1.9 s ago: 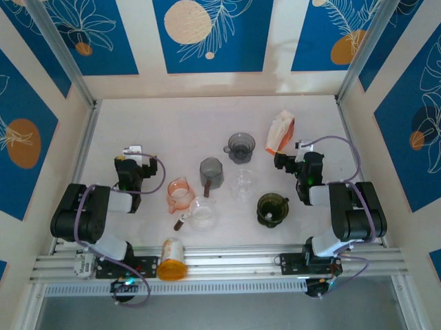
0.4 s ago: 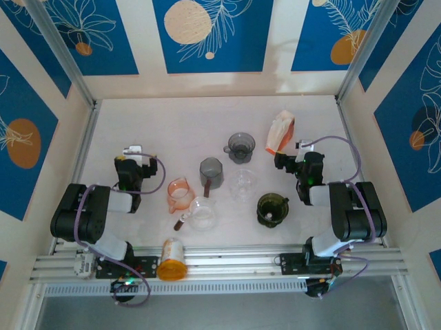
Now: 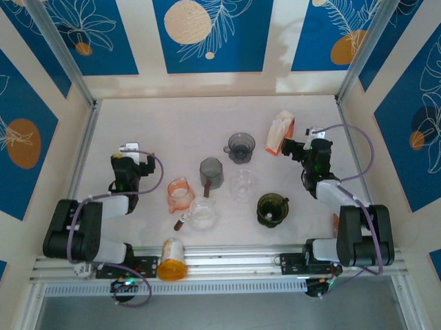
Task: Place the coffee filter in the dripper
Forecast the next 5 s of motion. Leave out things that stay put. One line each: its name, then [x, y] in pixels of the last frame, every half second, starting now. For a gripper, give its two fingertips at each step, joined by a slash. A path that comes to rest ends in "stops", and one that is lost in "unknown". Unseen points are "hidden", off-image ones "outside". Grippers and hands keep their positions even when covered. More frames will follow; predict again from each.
clear plastic dripper: [244, 184] [244, 184] [244, 184] [244, 184] [244, 184] [244, 184] [243, 185] [242, 185] [241, 183] [238, 181] [245, 175]
clear glass server with wooden handle: [200, 214] [200, 214] [200, 214] [200, 214] [201, 214] [203, 215] [211, 217] [216, 218] stops
robot's left gripper: [122, 154]/[147, 153] [101, 153]/[119, 136] [120, 157]/[130, 140] [169, 161]/[180, 156] [187, 190]/[202, 191] [188, 204]/[201, 206] [204, 212]/[214, 213] [194, 202]/[212, 205] [172, 190]/[195, 194] [164, 191]/[188, 194] [155, 189]/[180, 191]
robot's right gripper: [289, 139]/[312, 143] [308, 138]/[325, 155] [284, 146]/[301, 160] [257, 163]/[278, 169] [248, 174]/[271, 177] [249, 175]/[272, 178] [248, 178]/[267, 180] [248, 173]/[263, 174] [251, 174]/[258, 175] [250, 176]/[252, 176] [257, 169]/[258, 169]

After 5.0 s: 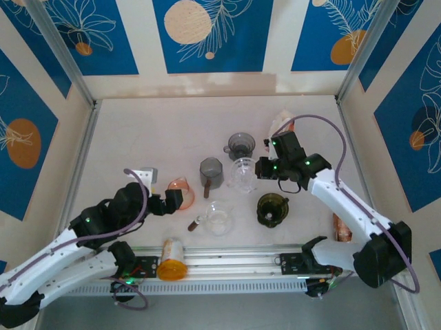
clear plastic dripper: [245, 175] [219, 196] [218, 202] stops
white paper coffee filter: [282, 126] [282, 126] [282, 126] [282, 126] [282, 126] [282, 126] [282, 126] [282, 126] [281, 126] [275, 126] [268, 127]
orange and white filter pack: [280, 133] [280, 133] [280, 133] [280, 133] [280, 133] [280, 133] [280, 133] [280, 133] [279, 133] [275, 133] [269, 134]
robot's left gripper: [155, 189]/[180, 191] [146, 190]/[171, 191] [145, 192]/[171, 193] [145, 192]/[170, 194] [145, 193]/[171, 194] [147, 194]/[172, 195] stops
robot's right gripper: [257, 169]/[258, 169] [230, 186]/[231, 186] [229, 193]/[230, 193] [227, 195]/[230, 194] [224, 193]/[239, 190] [263, 148]/[276, 151] [279, 142]/[287, 146] [280, 137]/[285, 139] [281, 138]/[283, 138] [281, 137]/[281, 137] [273, 139]/[274, 139]

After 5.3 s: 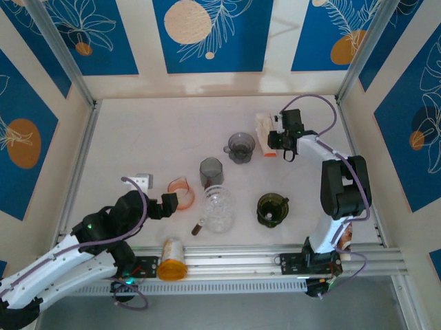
white paper coffee filter: [265, 128] [268, 128] [269, 128] [269, 128] [269, 128] [269, 128] [272, 130] [274, 134] [263, 153] [245, 181] [229, 203]
robot's right gripper: [272, 140]/[277, 140] [278, 133]/[285, 135] [270, 124]/[275, 125] [266, 124]/[271, 125] [267, 127]/[270, 128] [270, 127]/[270, 127] [274, 122]/[274, 122] [280, 122]/[280, 122] [247, 167]/[247, 167] [238, 191]/[239, 190] [217, 193]/[217, 193]

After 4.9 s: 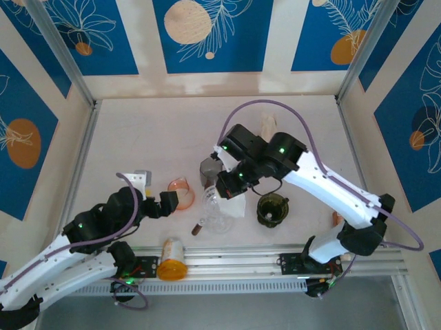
white paper coffee filter: [231, 203] [220, 202] [218, 201] stops
robot's left gripper: [151, 192]/[176, 193] [154, 193]/[178, 195] [158, 193]/[181, 196] [179, 185]/[198, 189] [187, 188]/[202, 191] [189, 192]/[201, 195] [189, 193]/[201, 195] [190, 193]/[202, 196] [189, 193]/[204, 196] [191, 194]/[205, 196] [192, 195]/[203, 197]
robot's right gripper: [221, 193]/[221, 193] [207, 196]/[207, 196] [203, 196]/[211, 192] [224, 193]/[236, 189] [230, 192]/[231, 192] [227, 195]/[231, 193] [218, 198]/[235, 190] [220, 203]/[236, 196] stops

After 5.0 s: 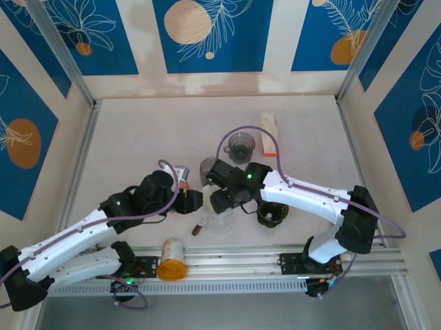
pink glass pitcher: [181, 195] [181, 195] [181, 195] [181, 195] [181, 195] [181, 195] [179, 195] [174, 196] [169, 198] [166, 199] [162, 201]
robot's left gripper: [192, 195]/[203, 197] [191, 196]/[203, 198] [191, 196]/[203, 198] [187, 195]/[203, 197] [164, 191]/[180, 187] [159, 191]/[171, 186] [163, 190]/[169, 188] [159, 194]/[159, 194] [150, 196]/[150, 196] [150, 198]/[150, 198] [146, 200]/[146, 200]
robot's right gripper: [219, 204]/[235, 197] [226, 196]/[243, 190] [231, 197]/[248, 192] [234, 189]/[252, 184] [248, 189]/[267, 186] [254, 204]/[271, 202] [251, 218]/[267, 216] [245, 223]/[259, 221] [235, 229]/[248, 227] [230, 232]/[241, 231] [223, 229]/[233, 228]

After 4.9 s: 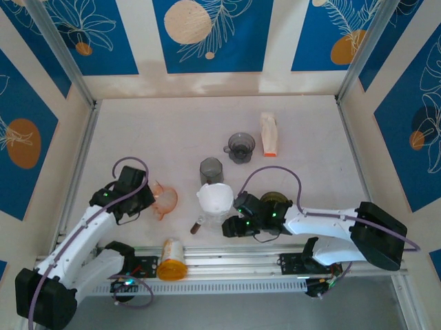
clear plastic dripper: [216, 201] [205, 189] [190, 169] [172, 152] [161, 145] stops
clear glass server with wooden handle: [214, 216] [204, 204] [189, 184] [172, 168] [163, 161] stops
white paper coffee filter: [216, 198] [205, 186] [189, 166] [170, 149] [160, 141] stops
pink glass pitcher: [163, 201] [158, 204] [153, 205] [153, 204] [154, 204] [160, 204] [182, 209] [211, 210] [216, 213] stops
gray glass pitcher with wooden handle: [212, 175] [212, 172] [217, 167] [216, 164] stops
robot's left gripper: [147, 199]/[147, 199] [142, 203]/[142, 203] [136, 205]/[136, 205] [136, 205]/[136, 205] [136, 204]/[136, 204] [140, 203]/[140, 203] [165, 203]/[165, 203] [202, 201]/[202, 201] [205, 204]/[208, 204] [200, 197]/[216, 201] [178, 186]/[204, 191]
robot's right gripper: [225, 230]/[234, 229] [214, 219]/[223, 218] [198, 199]/[206, 199] [181, 181]/[189, 182] [172, 175]/[181, 176] [183, 191]/[193, 191] [220, 188]/[232, 188] [253, 195]/[266, 195] [258, 197]/[272, 198] stops

